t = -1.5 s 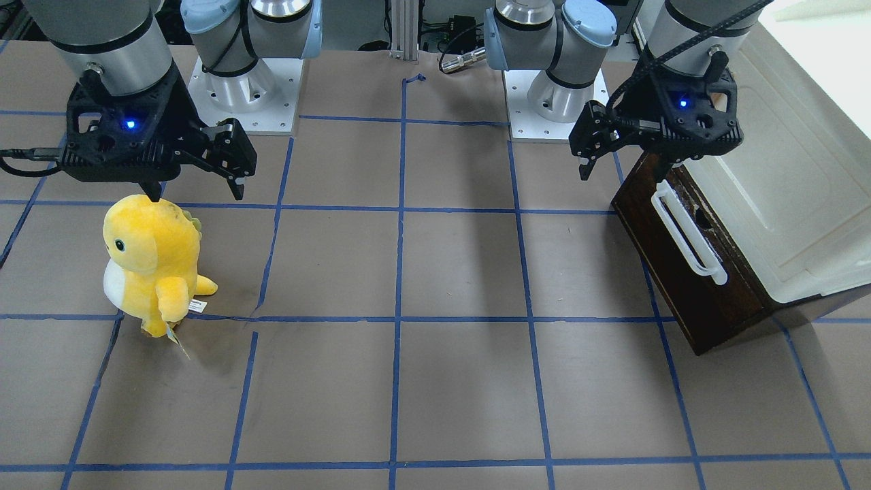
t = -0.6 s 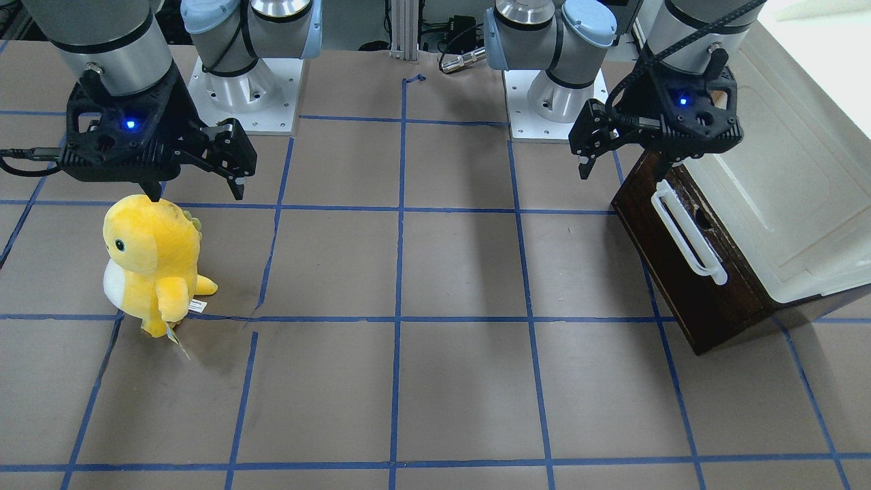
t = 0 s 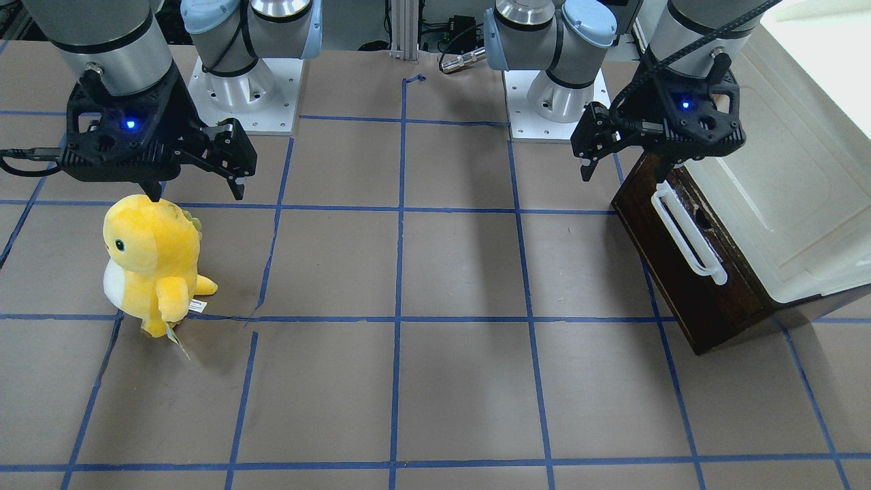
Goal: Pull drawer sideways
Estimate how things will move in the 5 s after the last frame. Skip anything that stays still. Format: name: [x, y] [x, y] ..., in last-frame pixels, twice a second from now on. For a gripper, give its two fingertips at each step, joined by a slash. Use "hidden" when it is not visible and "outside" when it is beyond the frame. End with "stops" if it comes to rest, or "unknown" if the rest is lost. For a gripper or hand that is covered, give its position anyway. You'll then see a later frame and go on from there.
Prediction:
robot's left gripper: [652, 180]/[586, 179] [653, 178]/[587, 178] [657, 184]/[591, 186] [660, 194]/[596, 201] [652, 218]/[594, 234] [656, 234]/[603, 257] [670, 241]/[623, 270] [681, 245]/[638, 275] [685, 247]/[648, 275] [691, 245]/[654, 273] [690, 239]/[655, 268]

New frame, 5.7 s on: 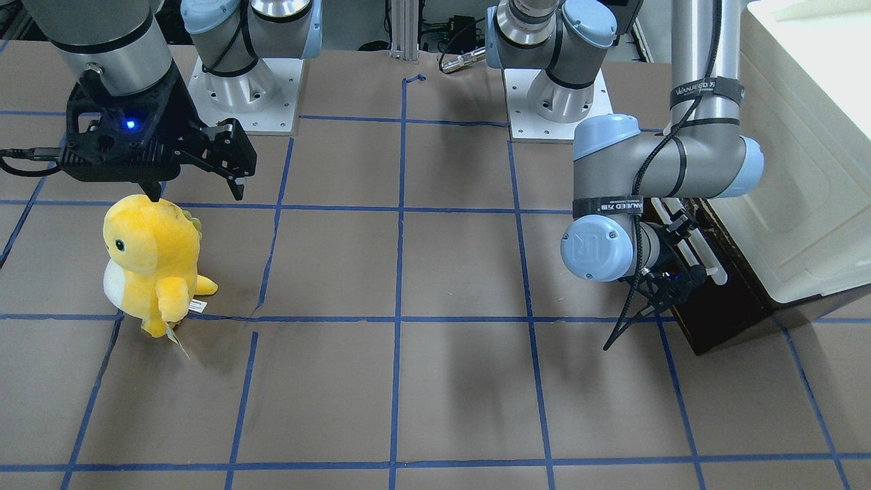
robot's left gripper: [684, 232]/[653, 258] [683, 230]/[653, 256] [683, 230]/[653, 256] [684, 230]/[657, 255] [682, 230]/[660, 249] [683, 226]/[660, 246] [684, 226]/[663, 245] [684, 227]/[666, 243] [683, 228]/[669, 240] stops

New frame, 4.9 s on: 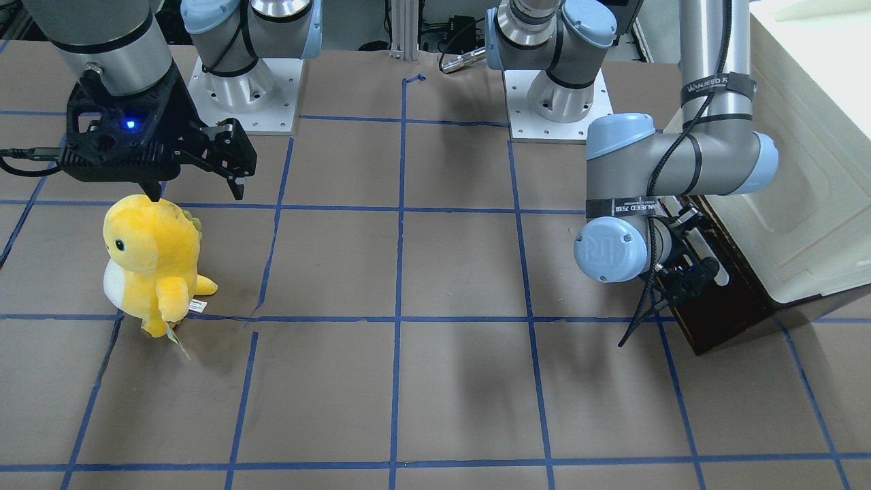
dark wooden drawer with white handle: [754, 226] [750, 227] [746, 228] [743, 229] [742, 229] [738, 229] [733, 230] [728, 231] [721, 234] [713, 236] [706, 239]
robot's left gripper: [682, 231]/[674, 238] [678, 233]/[670, 240] [671, 233]/[663, 240] [672, 232]/[664, 239] [670, 231]/[662, 238] [666, 231]/[658, 238] [659, 230]/[652, 237] [656, 234]/[648, 241] [647, 239]/[639, 246] [639, 242]/[631, 249] [632, 246]/[624, 253]

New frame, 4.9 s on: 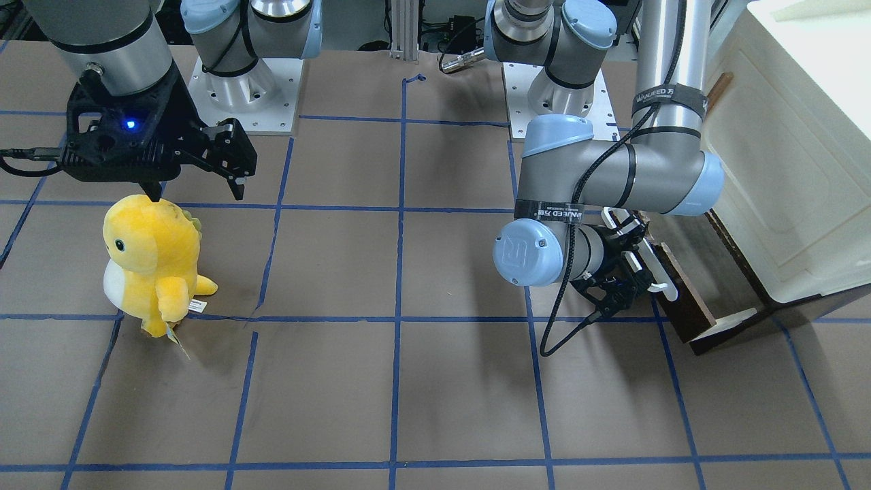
dark wooden drawer with white handle: [708, 238] [702, 241] [696, 243] [691, 244] [689, 245] [684, 247] [678, 249] stops
robot's left gripper: [634, 245]/[626, 252] [624, 247]/[617, 254] [620, 251]/[612, 258] [615, 252]/[608, 258] [615, 251]/[607, 258] [611, 253]/[603, 260] [603, 256]/[595, 263] [615, 237]/[578, 265] [605, 214]/[551, 244] [599, 212]/[531, 225] [643, 199]/[573, 209]

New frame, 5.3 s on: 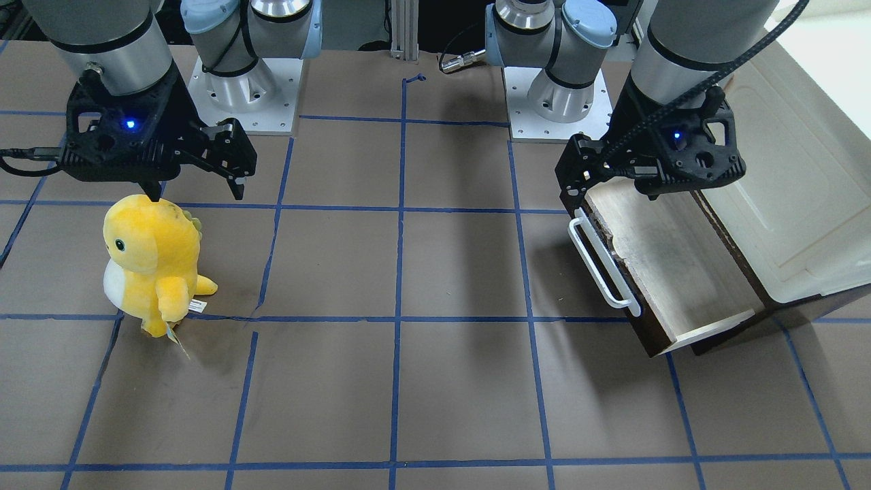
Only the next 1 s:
robot's left gripper: [645, 195]/[576, 201] [642, 185]/[573, 184] [641, 172]/[573, 170]

